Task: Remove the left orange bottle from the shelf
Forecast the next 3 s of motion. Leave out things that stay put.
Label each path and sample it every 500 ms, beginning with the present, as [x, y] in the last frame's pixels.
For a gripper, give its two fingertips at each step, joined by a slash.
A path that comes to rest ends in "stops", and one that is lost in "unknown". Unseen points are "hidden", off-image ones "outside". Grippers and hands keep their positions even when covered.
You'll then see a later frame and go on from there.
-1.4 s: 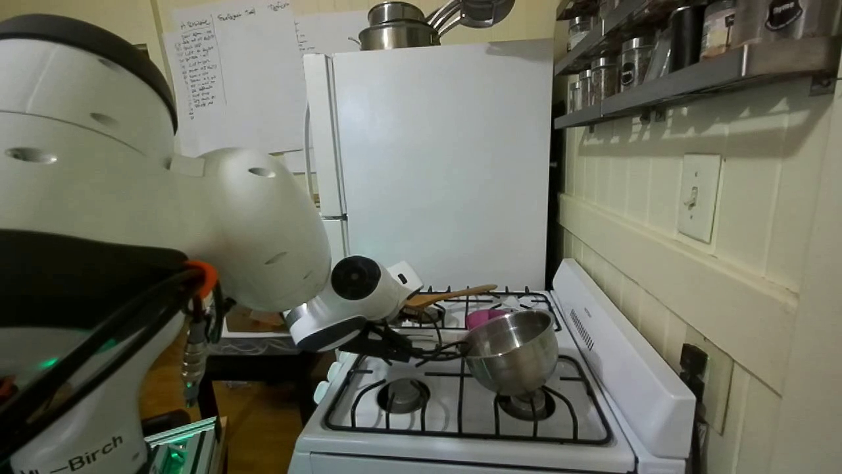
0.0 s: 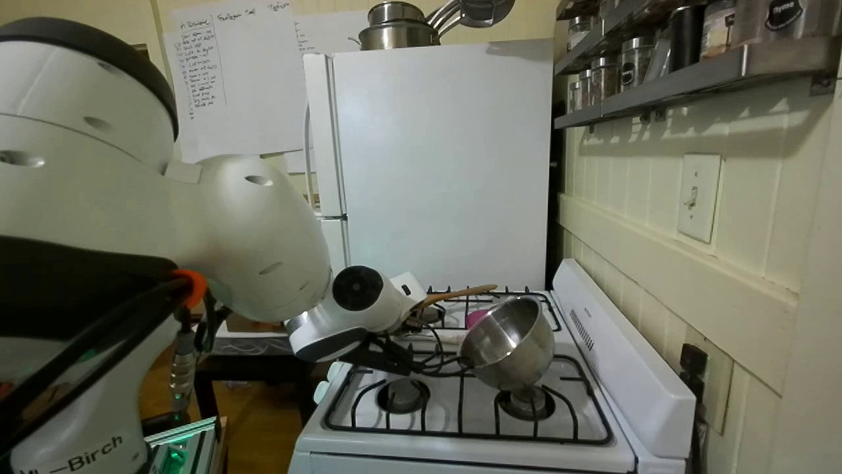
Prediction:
stainless steel bowl: [508, 344] [506, 342] [504, 341] [505, 341] [539, 346] stops
gripper: [405, 328]/[387, 324] [407, 334]/[390, 330] [413, 336]/[383, 329] [415, 334]/[380, 327] [417, 297]/[382, 293] [416, 279]/[381, 277] [386, 267]/[352, 260]

